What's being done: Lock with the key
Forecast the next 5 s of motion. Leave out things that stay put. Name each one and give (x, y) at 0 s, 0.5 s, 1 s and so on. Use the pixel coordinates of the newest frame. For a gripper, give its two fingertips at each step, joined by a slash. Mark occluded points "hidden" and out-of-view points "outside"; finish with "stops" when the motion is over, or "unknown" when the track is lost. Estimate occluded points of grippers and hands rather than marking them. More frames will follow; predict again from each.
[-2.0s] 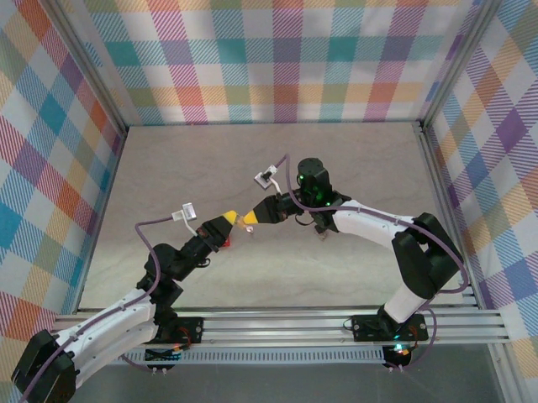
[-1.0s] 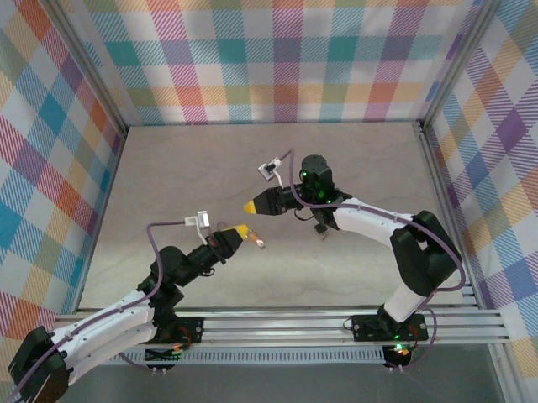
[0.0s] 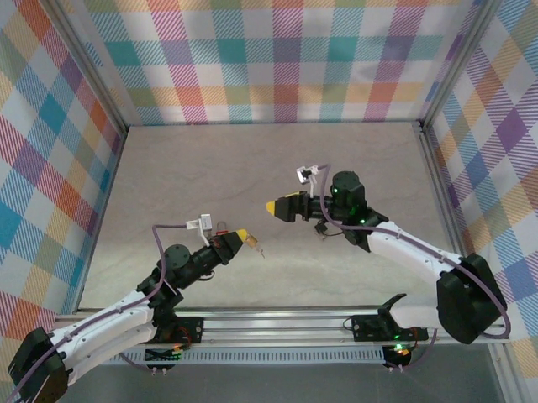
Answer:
brass padlock: (250, 240) (252, 230) (251, 222) (256, 217) (256, 214) stops
small silver keys: (260, 250) (261, 238) (261, 230) (266, 224) (267, 220) stops
robot's left gripper: (245, 232)/(245, 232) (247, 223)/(247, 223) (245, 215)/(245, 215) (250, 211)/(250, 211) (249, 207)/(249, 207) stops
robot's right gripper: (268, 205)/(279, 201) (274, 217)/(279, 213) (273, 219)/(276, 216) (272, 217)/(274, 216) (271, 216)/(272, 217) (265, 220)/(266, 220) (264, 217)/(265, 217) stops

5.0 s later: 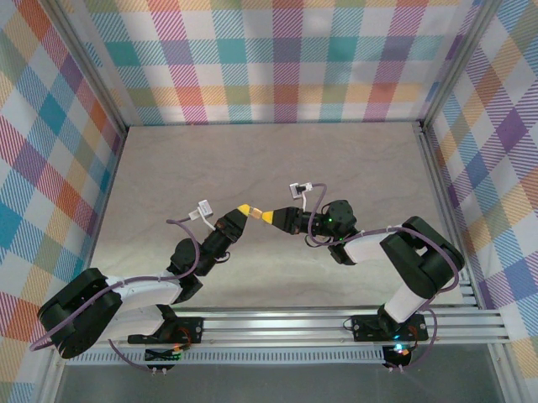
brass padlock: (255, 212) (251, 211) (248, 210) (247, 209) (241, 201) (236, 196) (242, 204) (252, 213) (262, 223) (262, 226) (261, 229)
small silver keys: (265, 220) (261, 219) (258, 218) (257, 217) (254, 227) (255, 231) (269, 228) (285, 224) (301, 220) stops
robot's left gripper: (247, 206)/(247, 206) (245, 204)/(245, 204) (242, 202)/(242, 202) (240, 201)/(240, 201) (234, 196)/(234, 196) (226, 190)/(226, 190) (227, 190)/(227, 190) (243, 194)/(243, 194) (259, 213)/(259, 213) (261, 226)/(261, 226) (259, 221)/(260, 221)
robot's right gripper: (263, 216)/(263, 216) (260, 215)/(260, 215) (257, 214)/(257, 214) (256, 214)/(256, 214) (256, 219)/(256, 219) (257, 228)/(257, 228) (275, 219)/(275, 219) (294, 212)/(294, 212) (303, 218)/(303, 218) stops

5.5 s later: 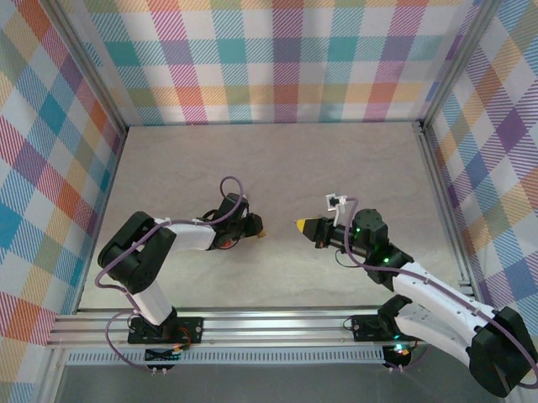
small silver keys: (298, 223) (289, 229) (280, 233) (268, 229) stops
robot's left gripper: (254, 225)/(259, 223) (246, 214)/(259, 211) (225, 201)/(242, 196) (214, 211)/(232, 206) (215, 213)/(233, 208) (215, 214)/(233, 209) (215, 214)/(233, 209) (212, 219)/(237, 211) stops
robot's right gripper: (299, 222)/(299, 222) (295, 224)/(295, 224) (281, 231)/(281, 231) (268, 224)/(268, 224) (267, 226)/(267, 226) (265, 226)/(268, 227) (263, 224)/(274, 226) (272, 213)/(297, 212) (303, 217)/(332, 217) (309, 227)/(336, 226) (308, 228)/(333, 226)

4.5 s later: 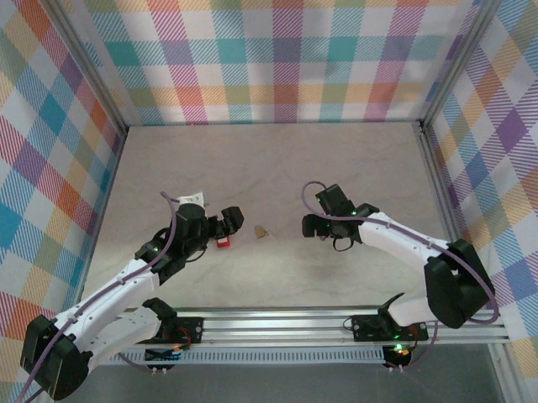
silver keys on ring: (323, 235) (323, 235) (323, 235) (323, 235) (323, 235) (323, 235) (323, 235) (323, 235) (322, 235) (322, 236) (313, 242)
robot's right gripper: (309, 227)/(336, 226) (308, 228)/(333, 226) (311, 232)/(332, 230) (312, 233)/(331, 231) (313, 232)/(329, 230) (313, 231)/(328, 230) (314, 231)/(327, 230) (315, 231)/(326, 230) (316, 231)/(324, 230) (313, 231)/(320, 229) (300, 231)/(306, 230)

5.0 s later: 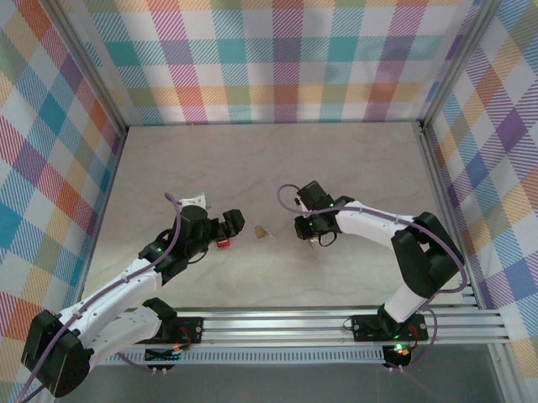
robot's left gripper: (213, 222)/(239, 214) (215, 221)/(240, 214) (214, 220)/(239, 213) (214, 220)/(239, 213) (213, 222)/(238, 215) (213, 222)/(238, 214) (214, 222)/(239, 215) (219, 222)/(243, 214) (233, 219)/(256, 210) (250, 212)/(272, 202) (264, 214)/(284, 203)

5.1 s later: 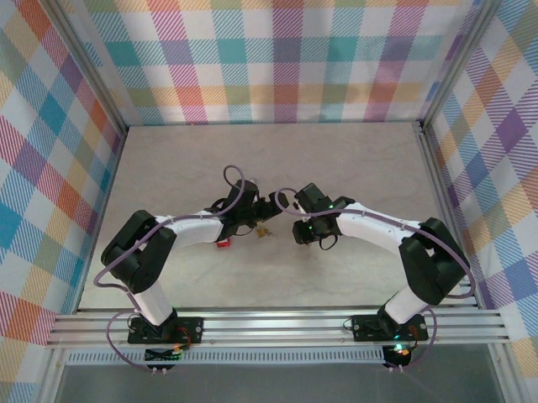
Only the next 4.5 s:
silver keys on ring: (308, 244) (307, 243) (305, 243) (306, 243) (306, 243) (306, 244) (304, 243) (304, 235) stops
robot's left gripper: (267, 214)/(286, 203) (282, 216)/(298, 206) (294, 218)/(304, 212) (303, 217)/(307, 214) (307, 217)/(307, 216) (306, 218)/(307, 218) (300, 219)/(300, 219) (301, 211)/(301, 210) (302, 199)/(303, 199) (301, 197)/(301, 197)
robot's right gripper: (299, 236)/(307, 234) (298, 234)/(306, 232) (296, 234)/(305, 231) (296, 233)/(304, 231) (296, 234)/(305, 231) (295, 233)/(306, 229) (299, 228)/(318, 222) (304, 220)/(324, 221) (304, 219)/(314, 217) (303, 224)/(306, 219)

